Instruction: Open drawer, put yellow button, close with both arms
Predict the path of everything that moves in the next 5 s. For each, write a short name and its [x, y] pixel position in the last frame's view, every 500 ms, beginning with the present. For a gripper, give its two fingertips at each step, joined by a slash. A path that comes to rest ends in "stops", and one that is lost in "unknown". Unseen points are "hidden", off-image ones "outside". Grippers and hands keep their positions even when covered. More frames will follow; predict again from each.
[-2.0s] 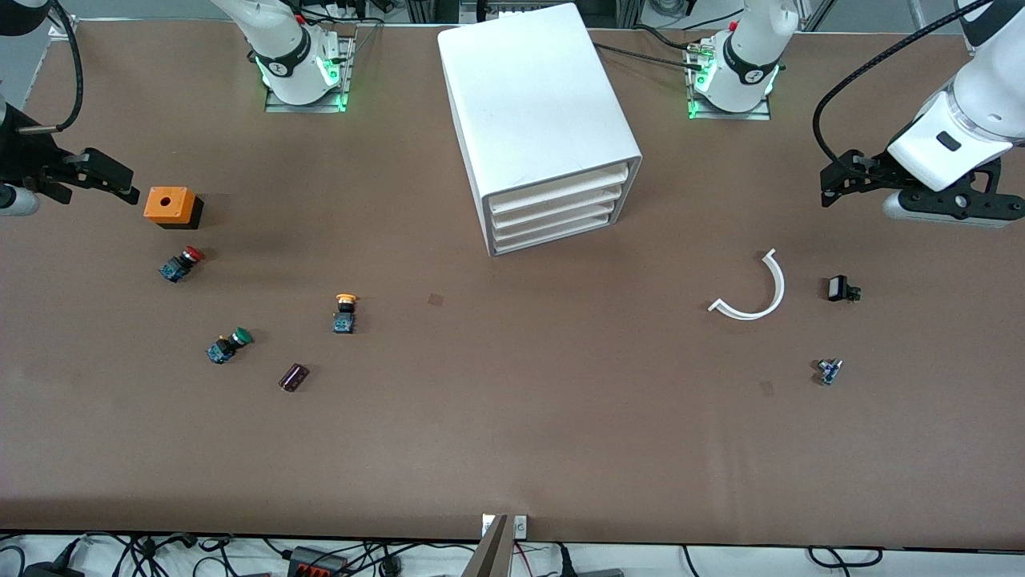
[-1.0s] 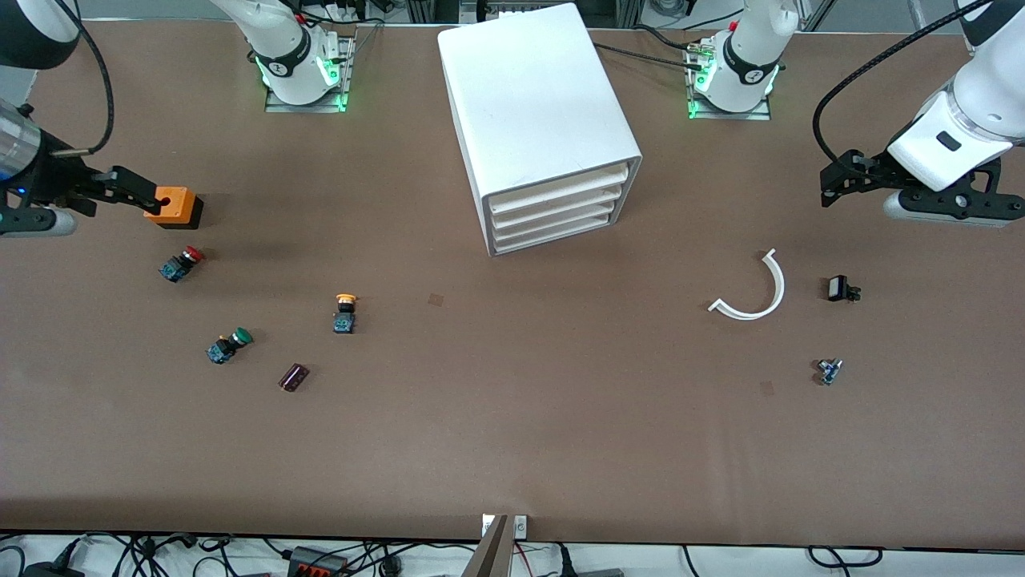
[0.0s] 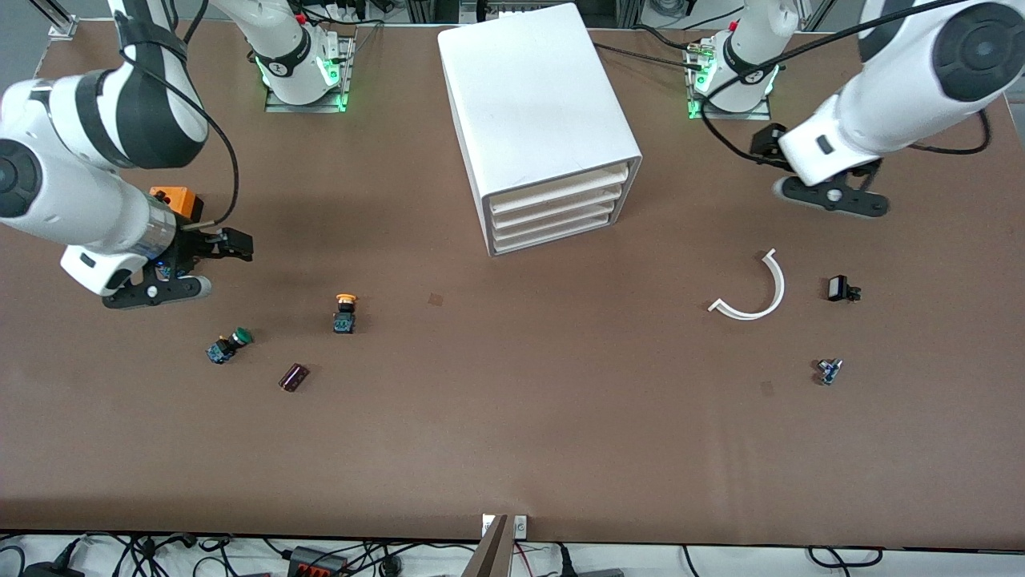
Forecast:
yellow push button: [344, 313] [344, 313] [344, 313] [344, 313] [344, 313] [344, 313] [343, 314] [333, 324] [361, 318] [415, 302] [501, 248]
white cabinet drawer: [554, 180] [554, 180] [554, 180] [554, 180] [554, 180] [554, 180] [554, 181] [559, 193] [564, 206] [569, 217] [570, 220]
robot's left gripper: [761, 159]/[820, 172] [690, 140]/[733, 163] [641, 170]/[664, 200] [618, 192]/[626, 220] [612, 184]/[616, 208] [589, 174]/[589, 195] [582, 181]/[582, 184] [587, 194]/[587, 197] [607, 233]/[607, 236] [619, 248]/[620, 262] [676, 244]/[694, 263]
robot's right gripper: [192, 264]/[246, 256] [229, 283]/[278, 274] [272, 300]/[317, 291] [300, 311]/[342, 307] [318, 312]/[359, 309] [320, 319]/[356, 316] [329, 319]/[348, 317] [327, 331]/[345, 329] [327, 336]/[348, 331] [390, 317]/[413, 308] [490, 255]/[511, 244]

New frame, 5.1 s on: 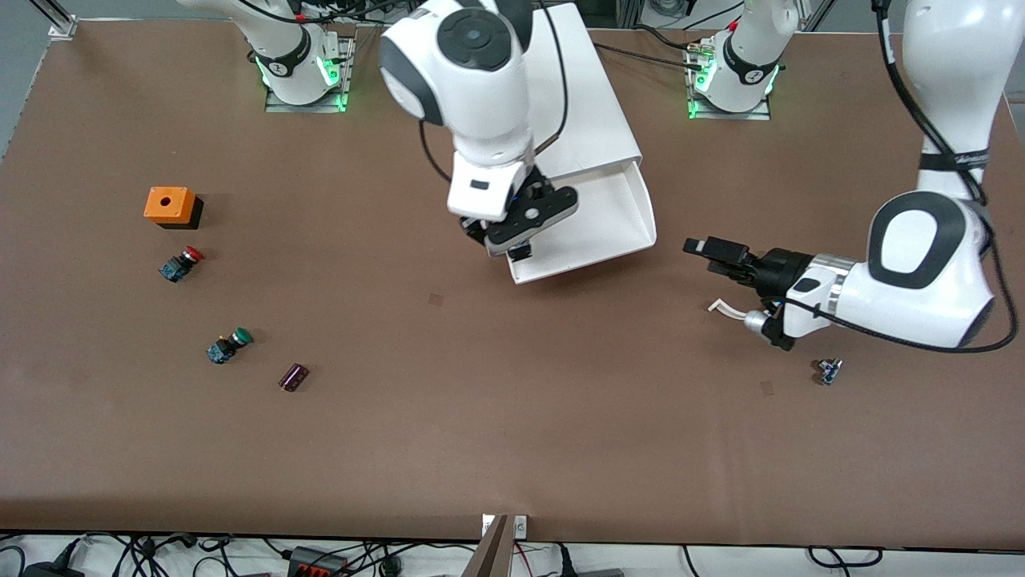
yellow push button: [519, 236] [553, 224] [564, 220] [569, 217] [570, 216] [569, 215] [569, 215] [568, 214] [568, 213] [567, 212] hidden
white cabinet drawer: [570, 220] [570, 220] [570, 220] [570, 220] [570, 220] [570, 220] [570, 220] [570, 219] [569, 217] [568, 213] [559, 193]
robot's left gripper: [687, 246]/[710, 264] [761, 258]/[803, 277] [811, 267]/[868, 289] [816, 271]/[877, 283] [816, 270]/[877, 280] [801, 271]/[862, 275] [741, 268]/[799, 270] [659, 285]/[709, 279] [595, 291]/[642, 286] [571, 269]/[616, 263] [557, 228]/[602, 223]
robot's right gripper: [504, 246]/[525, 235] [539, 234]/[560, 225] [548, 231]/[569, 223] [558, 221]/[578, 213] [552, 223]/[584, 211] [534, 236]/[585, 220] [449, 280]/[507, 274] [322, 317]/[381, 317] [188, 323]/[249, 326] [108, 307]/[170, 311] [41, 264]/[105, 266]

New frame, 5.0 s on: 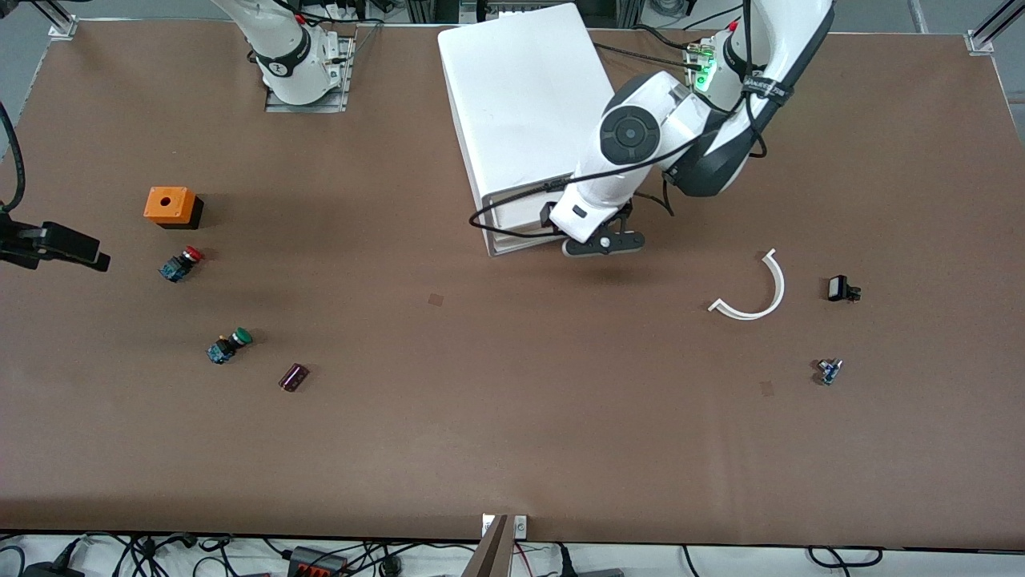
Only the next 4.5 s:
robot's left gripper: [556, 226]/[601, 221] [548, 211]/[593, 207] [545, 207]/[590, 203] [581, 236]/[629, 229] [702, 260]/[759, 255] [801, 248]/[864, 248] [852, 238]/[917, 244] [843, 222]/[908, 229] stops
robot's right gripper: [40, 262]/[105, 265] [52, 236]/[117, 238] [67, 206]/[130, 209] stops

